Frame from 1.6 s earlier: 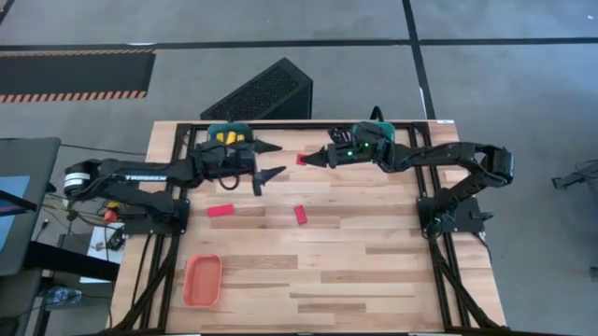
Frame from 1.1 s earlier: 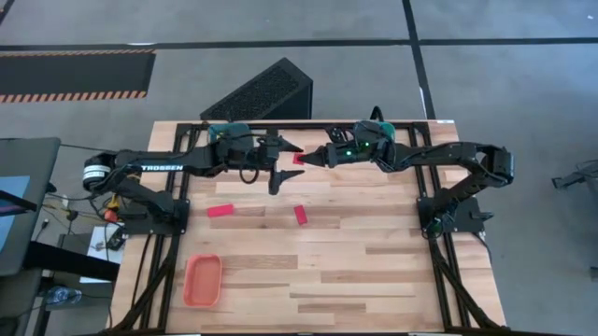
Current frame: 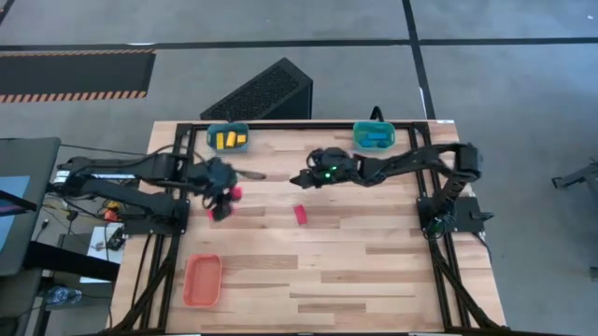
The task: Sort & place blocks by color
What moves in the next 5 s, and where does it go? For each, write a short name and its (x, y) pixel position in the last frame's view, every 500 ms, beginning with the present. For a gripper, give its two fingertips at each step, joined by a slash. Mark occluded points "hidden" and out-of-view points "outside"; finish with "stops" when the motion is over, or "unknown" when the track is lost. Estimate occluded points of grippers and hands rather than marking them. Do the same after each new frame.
small red cube: (235, 193) (221, 228) (207, 263) (211, 267) hidden (214, 267) stops
medium red block: (301, 215) (301, 215) (301, 215) hidden hidden (278, 203) hidden (278, 205) (277, 206) hidden hidden
robot's left gripper: (238, 189)/(240, 196) (206, 249)/(207, 256) (198, 264)/(198, 274) (198, 275)/(200, 286) (220, 270)/(223, 276) (257, 249)/(258, 254) (256, 226)/(255, 228) (266, 217)/(266, 220) (255, 195)/(256, 197) (242, 183)/(245, 185) (240, 169)/(248, 171)
robot's right gripper: (289, 181)/(295, 180) (288, 212)/(293, 210) (305, 213)/(312, 210) (296, 219)/(309, 214) (307, 216)/(310, 212) (302, 219)/(302, 219) (266, 209)/(268, 195) (279, 216)/(280, 195) (278, 212)/(279, 198) (276, 192)/(278, 176) (269, 180)/(268, 162)

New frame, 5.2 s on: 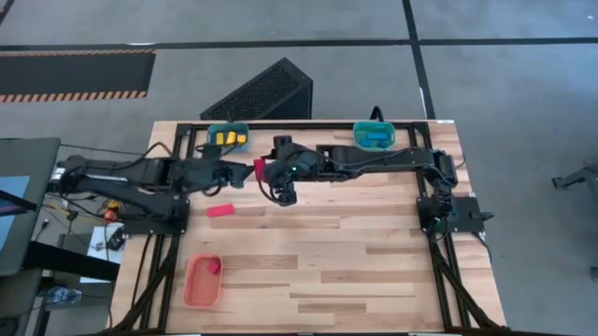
medium red block: (260, 170) (264, 162) (248, 171) (232, 187) (218, 233) (204, 280) (200, 290) stops
robot's left gripper: (246, 165)/(254, 167) (268, 164)/(273, 165) (263, 156)/(265, 157) (236, 188)/(238, 189) (206, 262)/(207, 263) (196, 280)/(201, 284) (199, 275)/(205, 281) (217, 225)/(220, 231) (209, 195)/(211, 201) (203, 189)/(205, 196) (202, 189)/(204, 195)
robot's right gripper: (265, 179)/(264, 160) (269, 172)/(268, 154) (281, 168)/(282, 147) (305, 147)/(312, 129) (306, 156)/(313, 139) (303, 183)/(308, 165) (301, 197)/(305, 178) (277, 204)/(283, 188) (234, 199)/(241, 185) (222, 209)/(224, 192) (230, 222)/(230, 207)

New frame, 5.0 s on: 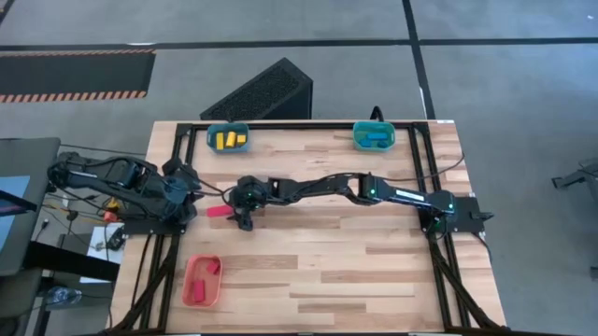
long red block: (221, 211) (233, 189) (252, 170) (280, 169) (296, 165) (300, 161) (299, 163) (298, 157) (290, 150) (268, 159) (233, 187)
robot's left gripper: (202, 189)/(204, 195) (201, 175)/(205, 179) (216, 172)/(221, 177) (227, 166)/(233, 170) (269, 170)/(273, 173) (281, 152)/(284, 156) (296, 163)/(297, 165) (296, 157)/(296, 158) (288, 141)/(288, 142) (268, 157)/(268, 160) (232, 185)/(233, 186)
robot's right gripper: (230, 222)/(230, 207) (238, 204)/(239, 198) (257, 165)/(258, 158) (284, 175)/(285, 168) (304, 178)/(307, 171) (307, 168)/(311, 162) (305, 173)/(308, 165) (306, 171)/(309, 163) (307, 157)/(320, 144) (304, 163)/(316, 151) (319, 134)/(333, 124)

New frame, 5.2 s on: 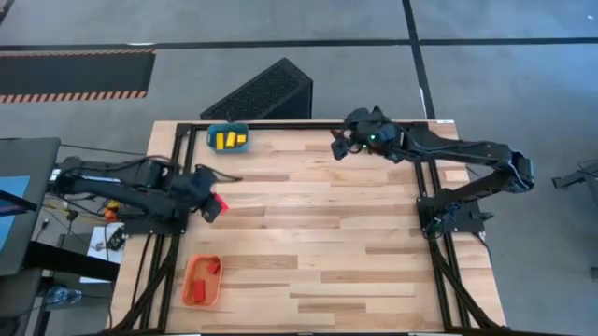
long red block: (218, 201) (210, 224) (205, 233) (203, 242) (203, 263) (203, 282) stops
robot's left gripper: (220, 200)/(221, 201) (211, 225)/(212, 226) (206, 229)/(207, 230) (203, 233)/(205, 234) (198, 267)/(199, 268) (198, 275)/(205, 279) (264, 207)/(266, 210) (278, 140)/(278, 140) (259, 159)/(259, 159) (246, 154)/(246, 154) (245, 167)/(245, 167)
robot's right gripper: (328, 131)/(342, 120) (339, 151)/(351, 140) (332, 154)/(344, 145) (319, 172)/(331, 161) (324, 178)/(334, 164) (344, 179)/(352, 164) (354, 196)/(352, 185) (377, 198)/(377, 198) (392, 189)/(392, 189) (378, 184)/(378, 184) (376, 187)/(375, 186)

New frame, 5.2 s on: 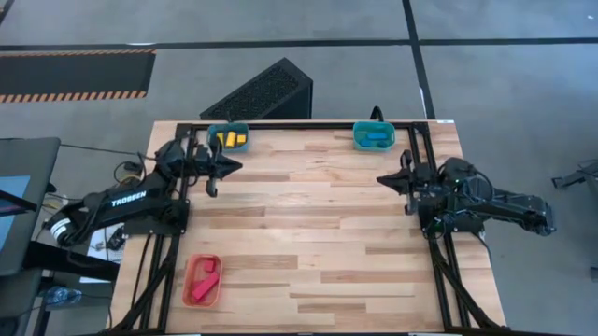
robot's left gripper: (243, 165)/(243, 165) (239, 171)/(239, 171) (232, 168)/(232, 168) (232, 172)/(232, 172) (233, 176)/(233, 176) (237, 175)/(237, 175) (229, 173)/(229, 173) (231, 181)/(231, 181) (228, 184)/(228, 184) (235, 191)/(235, 191) (234, 189)/(234, 189)
robot's right gripper: (377, 180)/(377, 180) (372, 188)/(372, 188) (379, 182)/(379, 182) (380, 182)/(380, 182) (380, 182)/(380, 182) (381, 202)/(381, 201) (380, 205)/(380, 205) (378, 204)/(378, 204) (382, 214)/(382, 213) (380, 217)/(380, 217) (386, 230)/(385, 230)

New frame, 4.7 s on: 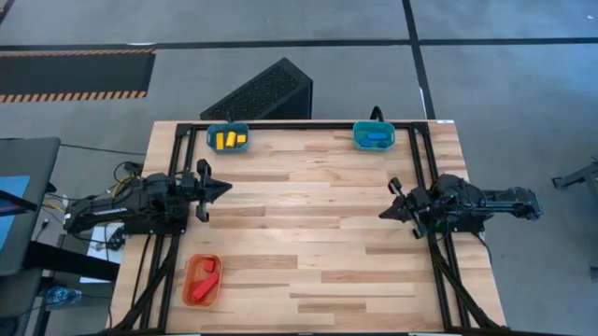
robot's right gripper: (380, 218)/(379, 217) (387, 233)/(387, 232) (382, 225)/(382, 225) stops

